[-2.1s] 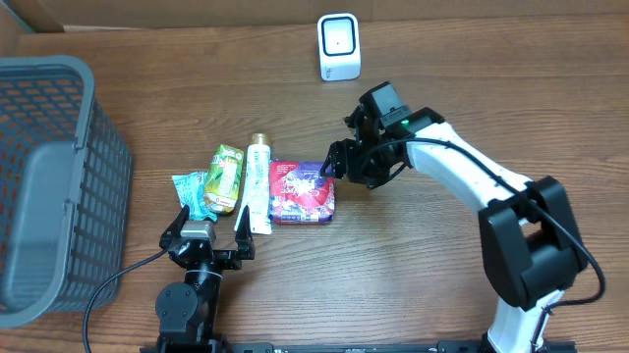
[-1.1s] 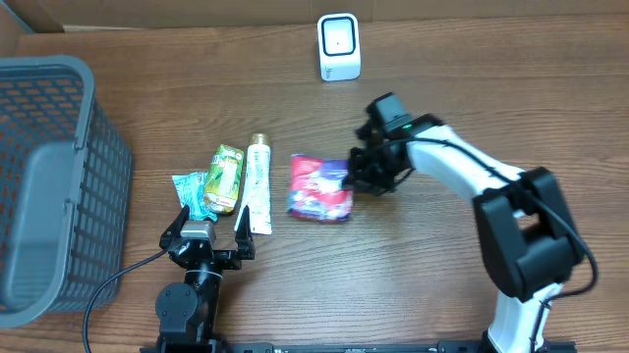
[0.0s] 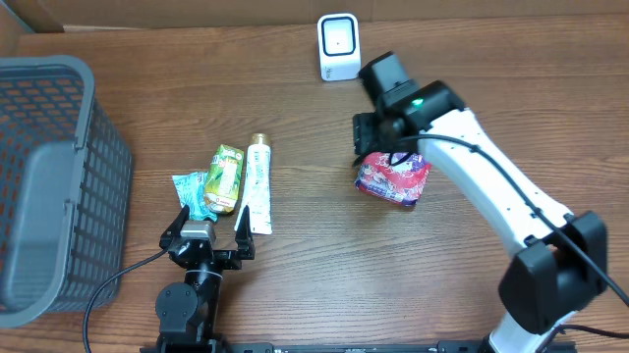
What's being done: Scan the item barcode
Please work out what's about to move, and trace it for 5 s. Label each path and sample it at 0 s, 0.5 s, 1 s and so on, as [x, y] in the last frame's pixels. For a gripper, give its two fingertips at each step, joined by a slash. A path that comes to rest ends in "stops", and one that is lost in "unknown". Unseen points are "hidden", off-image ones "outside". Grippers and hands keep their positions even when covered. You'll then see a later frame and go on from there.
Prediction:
purple and pink pack: [393, 176] [392, 178] [396, 183] [384, 177] [365, 165] [364, 167] [359, 177] [361, 176] [367, 163] [368, 147] [380, 173]
robot's right gripper: [361, 140]/[395, 139] [362, 162]/[391, 161] [380, 176]/[393, 176] [382, 171]/[382, 171] [373, 138]/[394, 142] [338, 163]/[369, 158] [335, 184]/[360, 172] [348, 179]/[352, 177] [355, 169]/[355, 169] [358, 136]/[358, 136] [388, 172]/[392, 175]

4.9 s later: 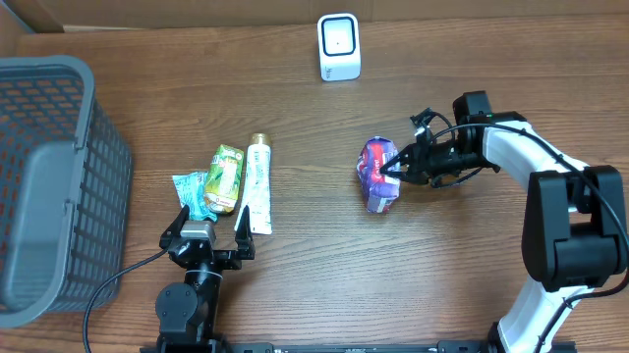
robot's right gripper: [381, 175]/[381, 175] [420, 180]/[442, 190] [443, 126]/[469, 134] [432, 123]/[459, 128] [428, 123]/[456, 128] [426, 124]/[455, 128] [426, 124]/[455, 128] [425, 124]/[456, 128] [425, 124]/[456, 128] [418, 124]/[451, 129] [395, 169]/[426, 176]

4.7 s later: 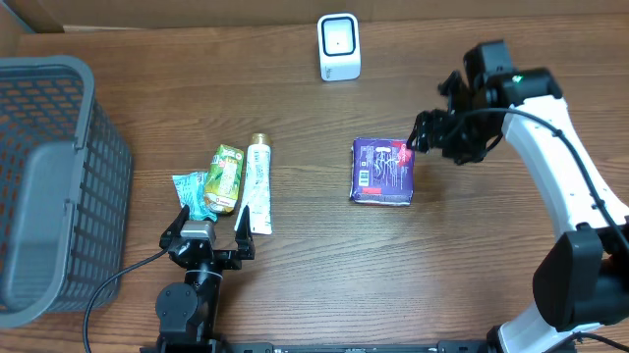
purple and pink pack: [381, 172] [377, 172] [368, 172] [361, 172] [361, 172] [360, 172] [356, 172] [353, 172] [351, 173] [356, 169] [361, 165]
robot's right gripper: [407, 149]/[440, 155] [393, 186]/[418, 192] [350, 216]/[369, 218] [370, 161]/[408, 160] [384, 142]/[422, 133] [371, 165]/[384, 161] [381, 183]/[382, 183] [365, 165]/[405, 176] [365, 167]/[388, 164] [358, 170]/[373, 170] [364, 170]/[365, 170]

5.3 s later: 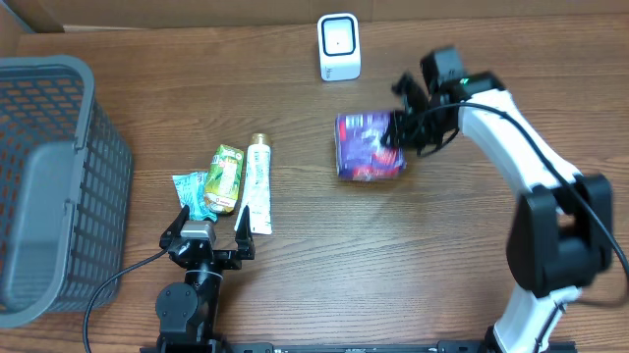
purple and pink pack: [370, 145] [374, 75] [379, 23] [374, 17] [371, 12] [372, 12] [371, 11] [372, 29] [377, 60] [382, 92] [459, 137]
robot's right gripper: [382, 142]/[383, 142] [397, 86]/[398, 86] [408, 1]/[409, 1] [384, 13]/[384, 12] [368, 14]/[368, 13] [365, 15]/[365, 14] [370, 13]/[370, 13] [367, 14]/[367, 14] [375, 8]/[376, 7] [396, 86]/[396, 86] [468, 135]/[468, 135]

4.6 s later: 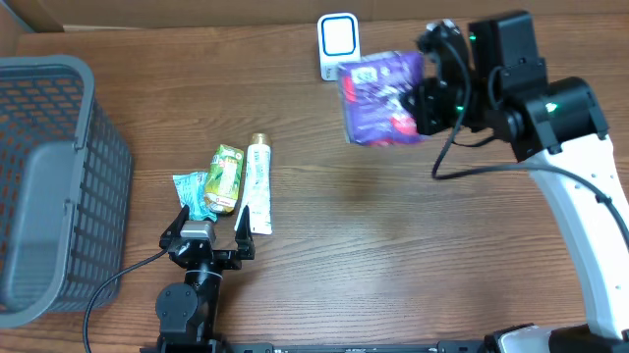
purple and pink pack: [383, 98] [479, 147] [553, 183] stops
white tube with gold cap: [257, 185] [257, 185] [257, 185] [257, 185] [257, 185] [257, 185] [255, 186] [254, 186] [253, 186] [270, 185] [334, 181]
robot's right gripper: [409, 102]/[410, 102] [487, 145]/[488, 146] [555, 185]/[562, 207] [527, 167]/[551, 208] [406, 139]/[444, 154] [371, 134]/[412, 142] [319, 127]/[349, 133] [261, 149]/[286, 151] [248, 176]/[261, 177] [260, 180]/[261, 180] [341, 172]/[342, 172]

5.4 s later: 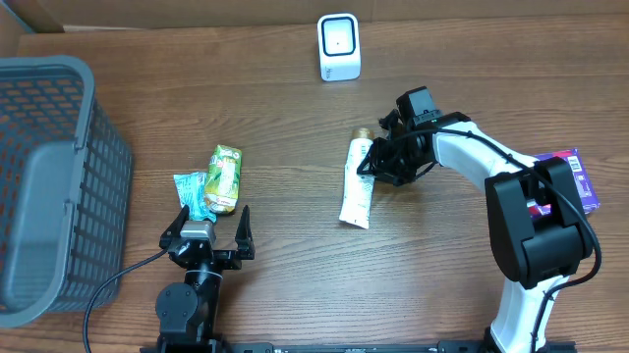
white tube with gold cap: [359, 179] [359, 179] [359, 179] [359, 179] [359, 179] [359, 179] [359, 179] [359, 180] [362, 166] [368, 145] [368, 149]
robot's right gripper: [356, 174]/[366, 178] [356, 172]/[374, 177] [359, 154]/[384, 158] [366, 168]/[393, 173] [365, 170]/[391, 177] [362, 169]/[384, 177] [359, 167]/[375, 175] [358, 172]/[359, 172] [365, 150]/[365, 150] [375, 136]/[375, 136] [376, 138]/[377, 138]

